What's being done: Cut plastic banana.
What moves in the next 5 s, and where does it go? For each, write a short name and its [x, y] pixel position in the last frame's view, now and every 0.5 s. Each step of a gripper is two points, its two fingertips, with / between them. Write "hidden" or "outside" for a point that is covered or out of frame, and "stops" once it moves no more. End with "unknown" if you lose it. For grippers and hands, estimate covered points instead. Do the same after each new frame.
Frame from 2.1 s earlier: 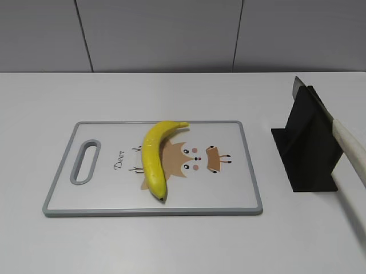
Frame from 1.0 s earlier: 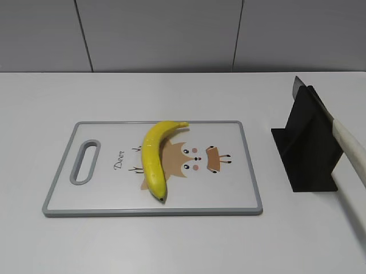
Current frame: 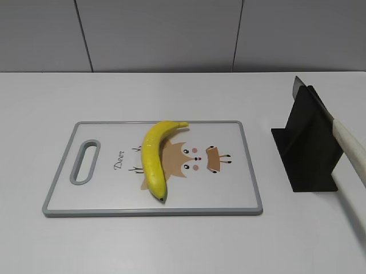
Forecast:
white-handled knife: [334, 128] [334, 128] [334, 128] [334, 128] [335, 128] [336, 127] [338, 124] [346, 98] [317, 82] [280, 74] [241, 83]
robot's left gripper: outside outside outside outside outside outside outside outside outside outside [26, 68]/[36, 100]
robot's right gripper: outside outside/[322, 56] outside [351, 155]/outside [340, 168]/outside [342, 176]/outside [352, 170]/[365, 168] outside [361, 104]/outside [325, 102]/[330, 95] [272, 110]/[274, 102]

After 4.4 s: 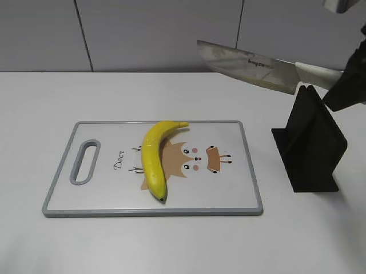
white-handled knife: [288, 72] [249, 81] [210, 91] [192, 92] [181, 98] [179, 123] [180, 138] [178, 122] [183, 98] [198, 85] [231, 65]
robot's left gripper: outside [5, 66]/[19, 100] [98, 68]/[96, 94] [130, 89]/[127, 106] [117, 105]/[117, 105] [121, 125]/[121, 125] [129, 148]/[129, 148] [122, 124]/[122, 124] [124, 87]/[124, 102] [102, 45]/[113, 74] [18, 14]/[47, 38]
robot's right gripper: [331, 105]/[337, 99] [283, 106]/[286, 98] [244, 107]/[245, 100] [232, 105]/[232, 98] [220, 111]/[220, 105] [216, 132]/[216, 125] [216, 151]/[216, 145] [213, 132]/[212, 126] [219, 110]/[219, 102] [234, 102]/[235, 95] [262, 88]/[267, 81]

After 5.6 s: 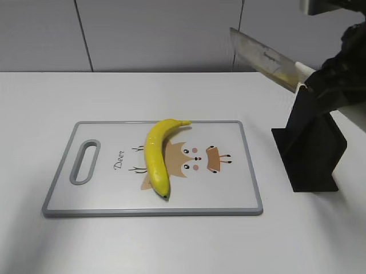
white-handled knife: [301, 78] [337, 89] [337, 101] [336, 114] [334, 120] [333, 122] stops
robot's right gripper: [321, 110]/[332, 106] [356, 120]/outside [353, 137]/outside [346, 149]/[359, 150] [341, 157]/[354, 157] [340, 155]/[353, 155] [326, 147]/[355, 147] [335, 145]/outside outside outside outside

